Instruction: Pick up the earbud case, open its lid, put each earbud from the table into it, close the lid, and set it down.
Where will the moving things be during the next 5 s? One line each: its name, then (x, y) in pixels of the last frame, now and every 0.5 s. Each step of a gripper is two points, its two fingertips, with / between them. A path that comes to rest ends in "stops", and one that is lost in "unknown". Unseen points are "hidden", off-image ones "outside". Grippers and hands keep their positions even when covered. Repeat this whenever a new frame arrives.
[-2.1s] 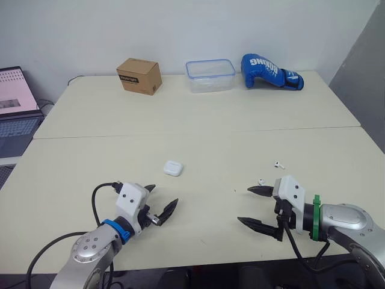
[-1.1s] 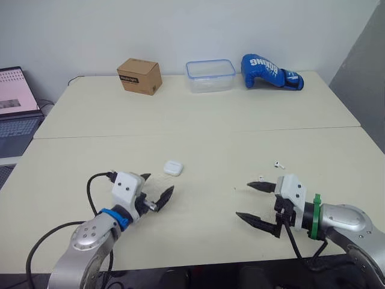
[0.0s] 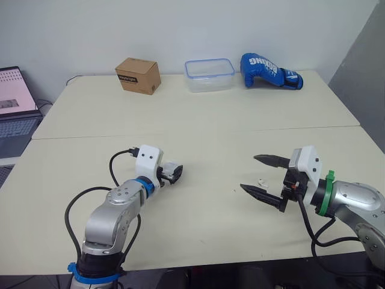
white earbud case: (173, 169) (173, 169) (173, 168) (174, 167) (173, 165) (173, 154) (200, 151) (218, 155) (224, 153) stops
left gripper: (161, 160)/(183, 166) (162, 167)/(184, 173) (163, 167)/(184, 173) (164, 165)/(182, 172) (163, 162)/(181, 170) (165, 149)/(181, 163) (196, 141)/(203, 164) (217, 143)/(219, 169) (224, 140)/(223, 167) stops
right gripper: (253, 157)/(240, 184) (253, 154)/(239, 181) (251, 155)/(239, 182) (251, 157)/(239, 184) (252, 157)/(239, 184) (251, 156)/(241, 179) (241, 157)/(235, 169) (222, 160)/(217, 164) (216, 159)/(211, 162) (215, 158)/(210, 160) (217, 158)/(214, 160)

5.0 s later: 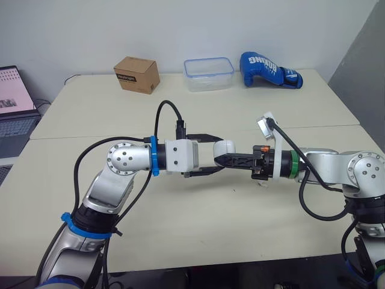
white earbud case: (224, 153) (227, 154) (228, 175) (217, 171) (210, 172) (206, 172) (205, 171) (206, 171) (205, 167) (202, 161) (202, 162)
left gripper: (224, 140)/(226, 167) (202, 141)/(206, 174) (193, 148)/(196, 175) (202, 162)/(203, 179) (203, 162)/(203, 178) (202, 163)/(203, 181) (202, 165)/(204, 179) (202, 166)/(206, 177) (201, 163)/(206, 174) (200, 158)/(204, 167) (200, 159)/(204, 169)
right gripper: (217, 158)/(214, 160) (220, 159)/(217, 161) (227, 172)/(223, 185) (217, 167)/(213, 179) (211, 169)/(206, 182) (208, 168)/(204, 180) (207, 168)/(203, 180) (207, 166)/(203, 180) (213, 164)/(210, 182) (219, 163)/(216, 182) (213, 158)/(208, 175)

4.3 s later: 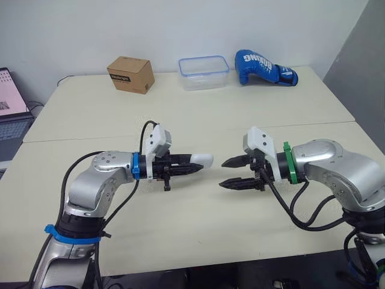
white earbud case: (202, 161) (202, 161) (202, 162) (202, 160) (202, 156) (200, 150) (201, 144) (206, 146) stops
white earbud: hidden hidden hidden (259, 181) (259, 181) (259, 181) (259, 181) (259, 181) (259, 181) (259, 181) (274, 190)
left gripper: (200, 158)/(204, 167) (200, 159)/(204, 168) (200, 160)/(204, 170) (200, 159)/(204, 169) (199, 157)/(204, 166) (198, 151)/(203, 159) (198, 146)/(204, 153) (203, 148)/(209, 156) stops
right gripper: (221, 166)/(218, 184) (215, 160)/(211, 178) (209, 154)/(204, 171) (208, 149)/(202, 166) (212, 143)/(207, 160) (227, 141)/(222, 158) (250, 153)/(246, 168) (257, 169)/(254, 184) (256, 173)/(254, 187) (256, 178)/(255, 184) (269, 186)/(272, 193)

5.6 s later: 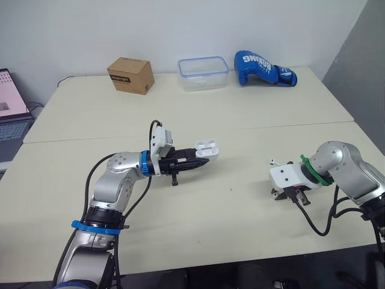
white earbud case: (207, 151) (209, 151) (212, 151) (212, 151) (212, 151) (212, 151) (211, 150) (207, 145) (207, 144) (204, 141) (205, 139)
white earbud: (276, 196) (278, 196) hidden hidden hidden hidden hidden (234, 152) (232, 125) (215, 126) (207, 127)
left gripper: (205, 152)/(210, 160) (207, 153)/(212, 161) (209, 152)/(215, 160) (209, 152)/(215, 160) (209, 152)/(215, 160) (209, 152)/(215, 160) (208, 151)/(214, 159) (205, 147)/(211, 155) (205, 146)/(210, 154) (202, 143)/(207, 151) (203, 140)/(208, 148)
right gripper: (271, 192)/(275, 199) (275, 190)/(282, 203) (276, 190)/(283, 202) (276, 191)/(282, 202) (277, 194)/(280, 200) (277, 194)/(279, 199) (268, 185)/(269, 190) (234, 149)/(229, 154) (233, 120)/(227, 125) (216, 122)/(209, 127) (208, 124)/(201, 128)

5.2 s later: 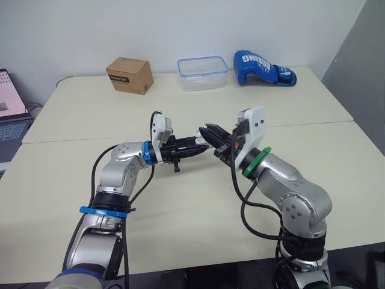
white earbud: (205, 128) (202, 129) (202, 130) (203, 132) (204, 134) (202, 137) (199, 141) stops
white earbud: hidden hidden hidden hidden hidden hidden hidden (275, 163) (274, 162) (274, 170) (274, 181)
right gripper: (206, 125)/(199, 128) (203, 125)/(197, 129) (204, 126)/(198, 130) (210, 124)/(202, 133) (218, 122)/(207, 135) (236, 133)/(227, 146) (255, 144)/(247, 156) (274, 156)/(267, 166) (273, 158)/(269, 165) (272, 167)/(270, 173) (272, 178)/(272, 185)

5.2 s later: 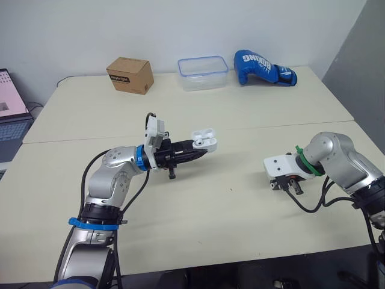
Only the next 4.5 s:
white earbud: (274, 185) (276, 187) hidden hidden hidden hidden hidden (242, 158) (243, 144) (230, 131)
right gripper: (271, 182)/(273, 189) (273, 179)/(277, 193) (274, 182)/(280, 195) (274, 182)/(280, 194) (274, 183)/(279, 192) (274, 183)/(277, 190) (269, 181)/(271, 186) (251, 164)/(249, 169) (243, 140)/(238, 145) (231, 126)/(225, 132)

